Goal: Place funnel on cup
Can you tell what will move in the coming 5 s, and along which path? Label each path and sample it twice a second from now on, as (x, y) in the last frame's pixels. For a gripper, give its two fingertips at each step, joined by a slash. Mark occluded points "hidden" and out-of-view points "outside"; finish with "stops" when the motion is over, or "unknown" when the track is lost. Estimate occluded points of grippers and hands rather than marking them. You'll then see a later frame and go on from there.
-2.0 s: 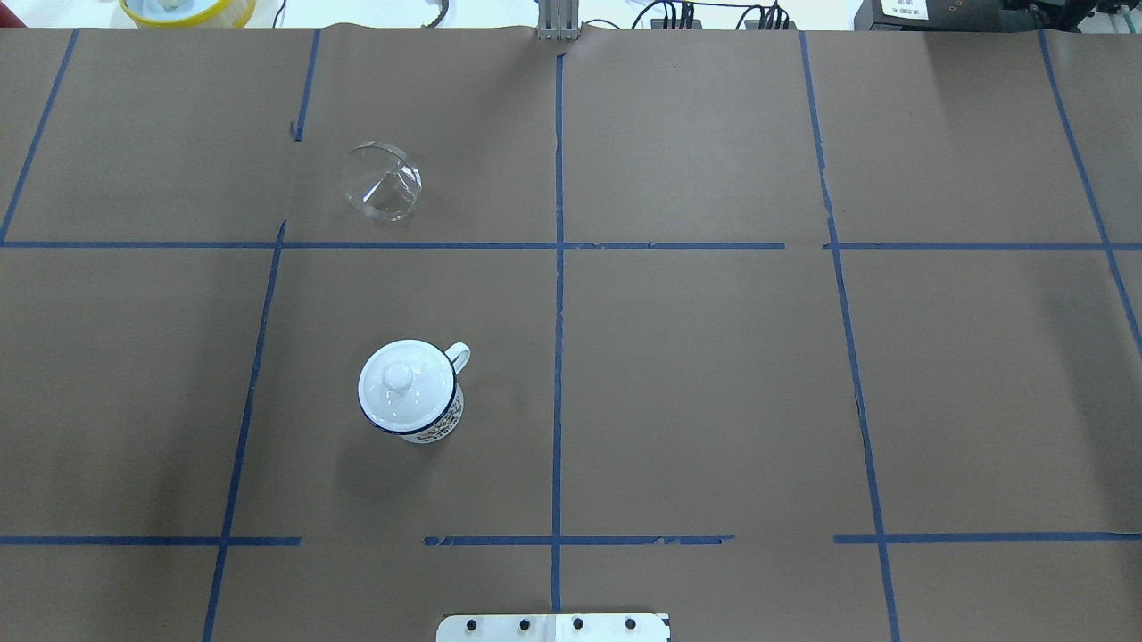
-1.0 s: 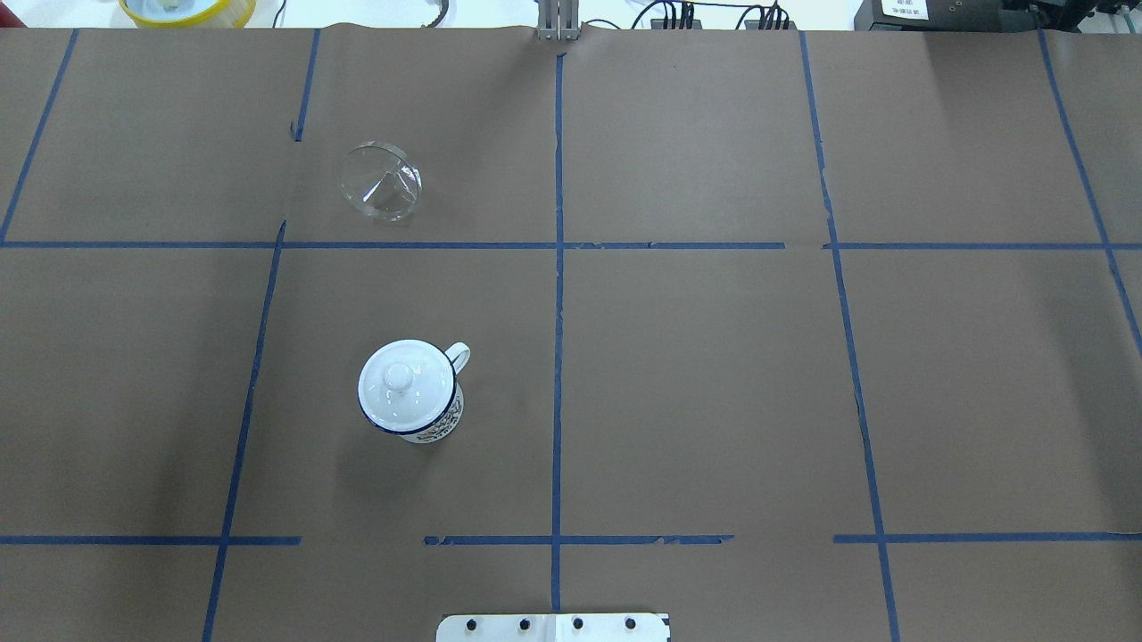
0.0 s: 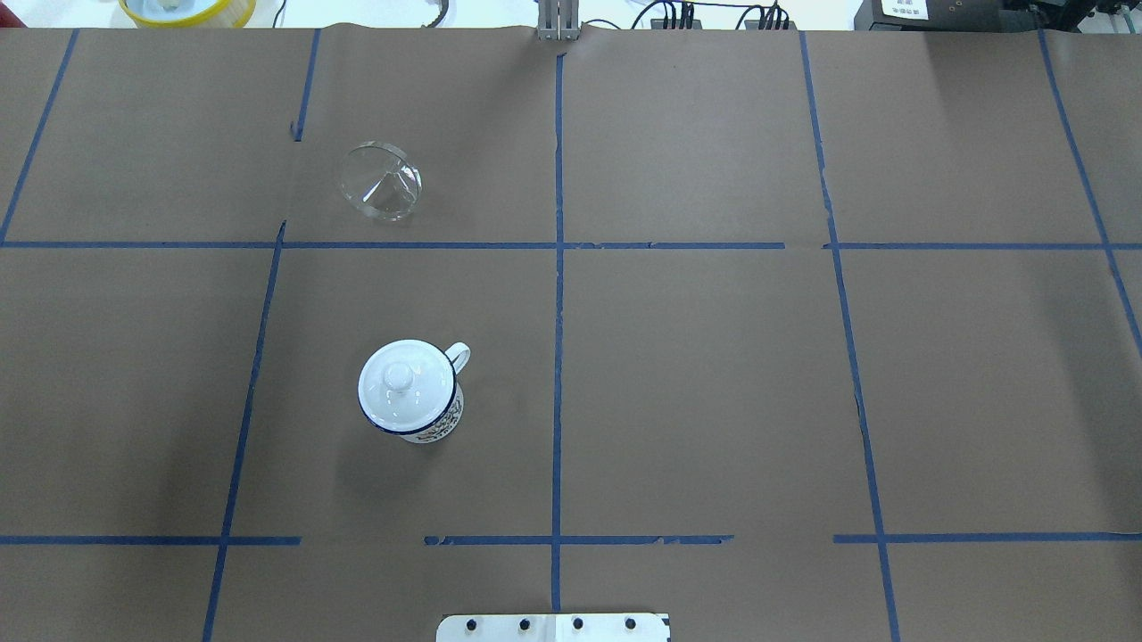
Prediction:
white round lid: (405, 385) (405, 385) (405, 385) (405, 385) (405, 385) (405, 385) (405, 385) (405, 385) (404, 378) (362, 343) (309, 340)
robot's left gripper: outside outside outside (23, 219)/(104, 224) (233, 290)/(310, 292) (332, 349)/(409, 353) (362, 382)/(438, 384) (378, 385)/(427, 386) (380, 374)/(409, 374) (346, 347)/(377, 346) (287, 339)/(318, 340)

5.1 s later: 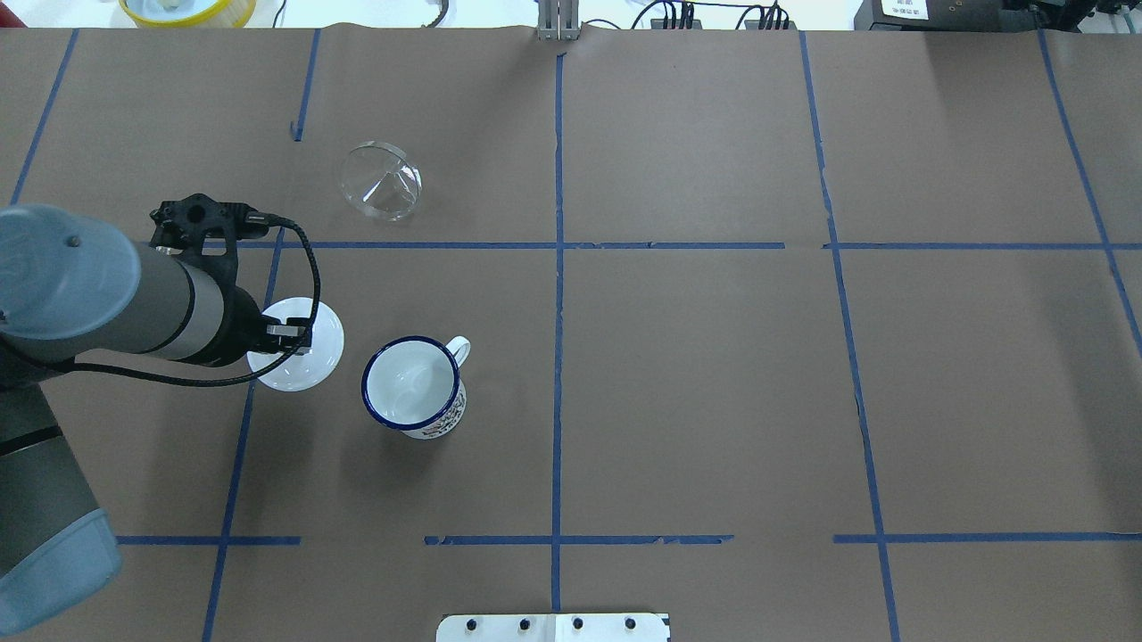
clear glass funnel: (382, 182) (382, 182) (382, 182) (382, 182) (382, 182) (382, 182) (382, 182) (383, 181) (384, 177) (365, 153) (335, 190)
robot's left gripper: (274, 344)/(304, 346) (259, 360)/(286, 361) (275, 362)/(301, 363) (259, 356)/(323, 359) (266, 280)/(335, 277) (346, 210)/(406, 177) (380, 172)/(420, 122) (382, 169)/(416, 125) (398, 145)/(404, 138) (387, 109)/(390, 105) (339, 142)/(345, 137)

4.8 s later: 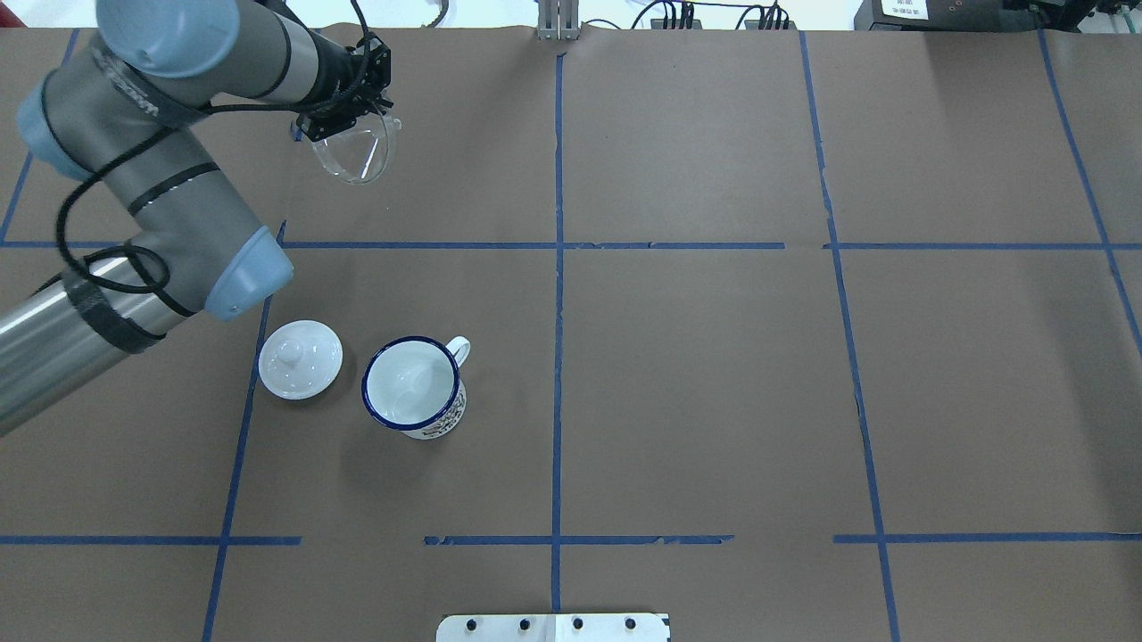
clear glass funnel: (353, 143) (313, 276) (363, 379) (373, 387) (392, 386) (404, 382) stops
robot's left gripper: (355, 120)/(360, 115) (366, 249)/(373, 246) (417, 365)/(425, 363) (419, 373)/(427, 372) (433, 376)/(440, 374) (421, 372)/(453, 366) (394, 360)/(475, 345) (317, 236)/(404, 230) (54, 86)/(147, 105) outside outside

